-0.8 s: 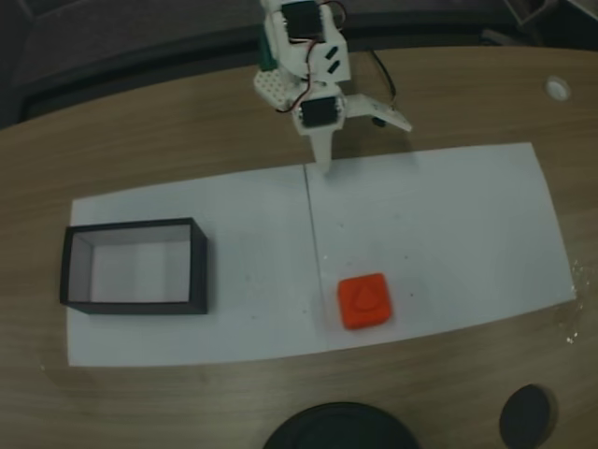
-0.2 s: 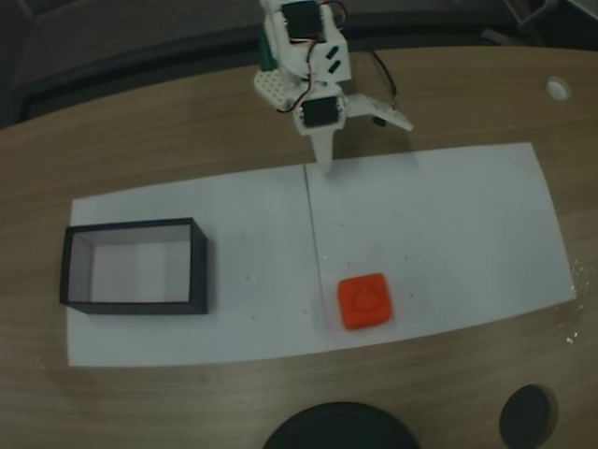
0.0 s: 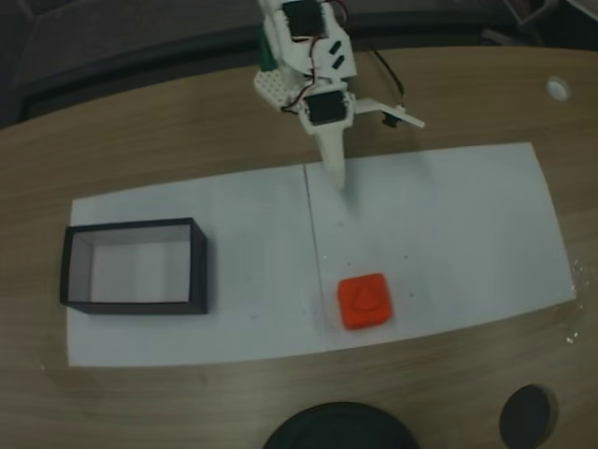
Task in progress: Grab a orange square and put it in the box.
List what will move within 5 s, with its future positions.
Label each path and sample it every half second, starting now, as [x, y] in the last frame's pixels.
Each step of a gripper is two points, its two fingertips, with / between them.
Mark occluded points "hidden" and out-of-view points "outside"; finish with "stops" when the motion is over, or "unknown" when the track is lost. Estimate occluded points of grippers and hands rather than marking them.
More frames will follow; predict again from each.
orange cube: [364, 301] [364, 301] [364, 301] [364, 301] [357, 300] [340, 296] [145, 274] [60, 243] [92, 262] [110, 271] [120, 274]
gripper: [337, 184]/[339, 189] [369, 152]/[378, 153] [381, 207]/[400, 253] [369, 248]/[383, 306] [374, 266]/[388, 325] [370, 280]/[379, 309] [192, 290]/[182, 322] [58, 221]/[36, 242] [112, 255]/[96, 282] [126, 259]/[112, 285] [122, 256]/[91, 302]

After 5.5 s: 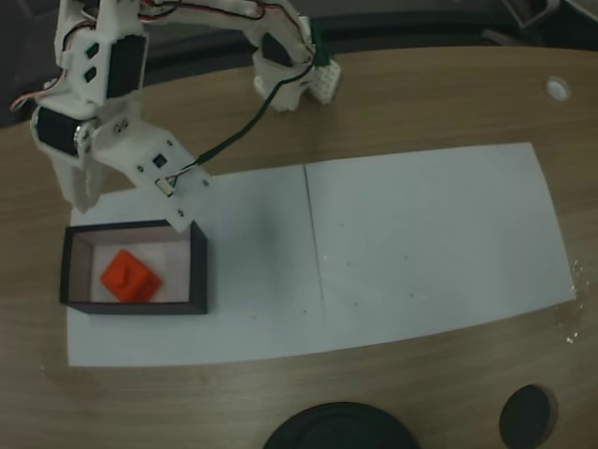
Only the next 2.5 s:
gripper: [91, 210]/[90, 211] [208, 216]/[208, 216] [365, 145]/[365, 145] [331, 152]/[331, 152] [327, 150]/[327, 150] [323, 164]/[323, 164]

